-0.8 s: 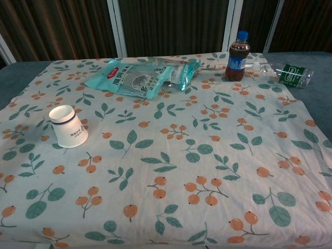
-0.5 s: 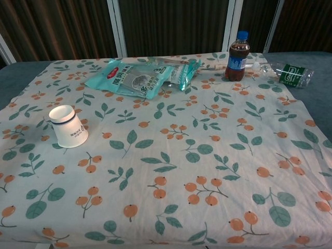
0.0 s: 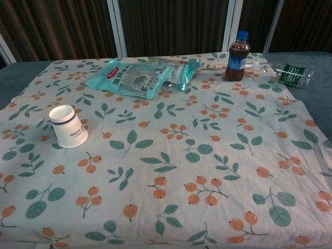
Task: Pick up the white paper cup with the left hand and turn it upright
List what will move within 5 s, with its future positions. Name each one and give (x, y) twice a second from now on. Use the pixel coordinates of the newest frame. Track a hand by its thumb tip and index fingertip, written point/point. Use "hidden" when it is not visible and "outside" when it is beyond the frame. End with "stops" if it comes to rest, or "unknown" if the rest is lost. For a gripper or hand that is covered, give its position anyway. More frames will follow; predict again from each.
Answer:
white paper cup: (68, 127) (68, 127) (68, 127) (68, 127) (69, 126) (69, 126) (71, 122) (83, 119) (93, 121) (92, 130) (92, 130)
left robot hand: outside (19, 115)/(57, 72) (43, 126)/(80, 92) (57, 133)/(93, 105) (56, 133)/(91, 108) (58, 130)/(85, 112) (62, 126)/(81, 112) (74, 124)/(90, 106) (85, 127)/(99, 104) (76, 135)/(95, 102) (75, 135)/(103, 103)

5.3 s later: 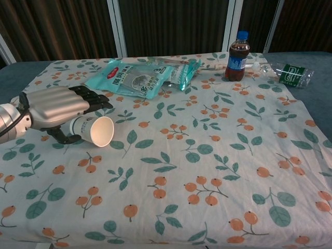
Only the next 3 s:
white paper cup: (92, 130) (92, 130) (92, 130) (96, 114) (81, 113) (80, 116) (73, 118)
left robot hand: (80, 137)/(112, 107) (86, 141)/(117, 113) (88, 139)/(110, 120) (93, 123)/(107, 101) (80, 114)/(94, 99) (82, 121)/(87, 93) (29, 116)/(40, 76)

